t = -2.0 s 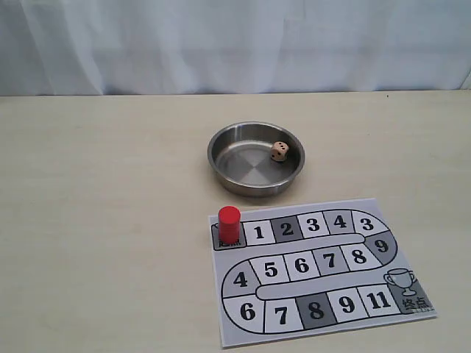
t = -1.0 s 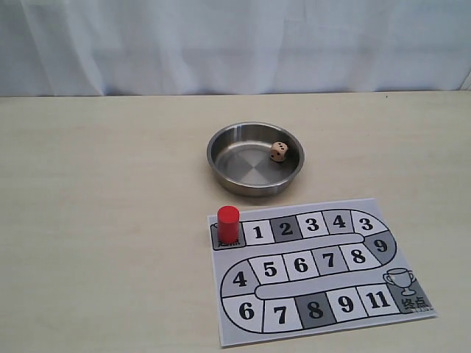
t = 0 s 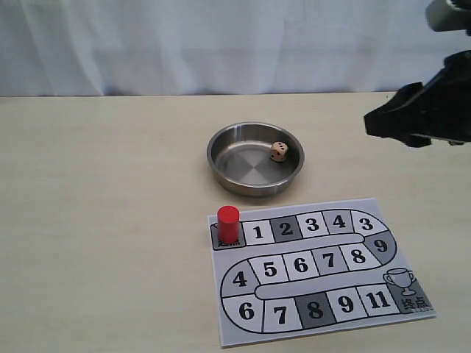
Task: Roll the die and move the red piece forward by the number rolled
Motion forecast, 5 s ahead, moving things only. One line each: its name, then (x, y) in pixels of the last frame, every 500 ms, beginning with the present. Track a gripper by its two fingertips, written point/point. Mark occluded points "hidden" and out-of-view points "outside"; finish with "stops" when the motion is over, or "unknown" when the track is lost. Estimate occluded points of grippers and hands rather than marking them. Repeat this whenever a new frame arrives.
robot's right gripper: (366, 123)/(398, 115) (273, 122)/(304, 114) (237, 127)/(267, 126) (239, 124)/(267, 131) (251, 130)/(283, 143) (258, 141)/(289, 155) (259, 140)/(288, 156) (265, 143)/(293, 158) (267, 150)/(288, 163) (269, 150)/(290, 162) (272, 146)/(293, 162)

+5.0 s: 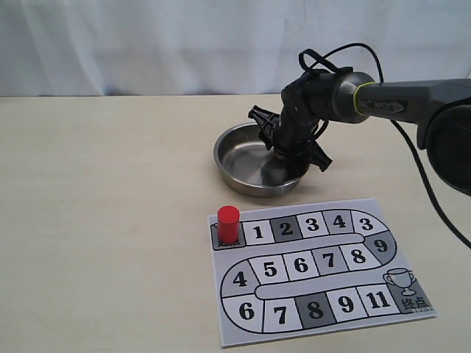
wooden die: (281, 151) (283, 150) (277, 137) (283, 144) (315, 164) hidden (347, 224) (241, 278) (176, 294) stops
robot's right gripper: (272, 146)/(293, 162) (276, 145)/(292, 158) (268, 132)/(285, 141) (270, 144)/(290, 146) (333, 171)/(356, 167) (462, 203)/outside (355, 203)/(391, 204) (372, 209)/(429, 207) (401, 209)/(406, 209) (292, 223)/(294, 221) (214, 282)/(217, 279)

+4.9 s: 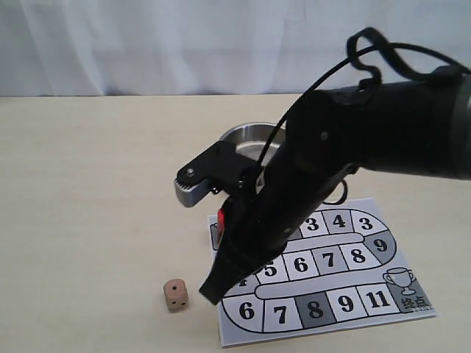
red cylinder game piece: (229, 224) (229, 224) (229, 224) (229, 224) (229, 224) (229, 225) (235, 222) (252, 216) (259, 215) (259, 219) (259, 220)
robot's right gripper: (225, 270)/(227, 267) (201, 314)/(203, 311) (198, 311)/(200, 308) (166, 281)/(207, 250) (209, 229)/(253, 217) (206, 220)/(247, 209) (209, 225)/(238, 216) (228, 217)/(252, 207) (248, 209)/(271, 202) (244, 221)/(268, 214) (235, 213)/(273, 204)

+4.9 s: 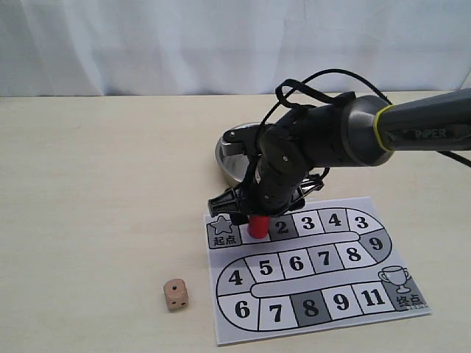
robot's right gripper: (236, 219)/(274, 209) (267, 189)/(277, 186) (342, 183)/(345, 182) (386, 181)/(389, 181) (399, 171)/(402, 171) outside outside outside outside outside outside

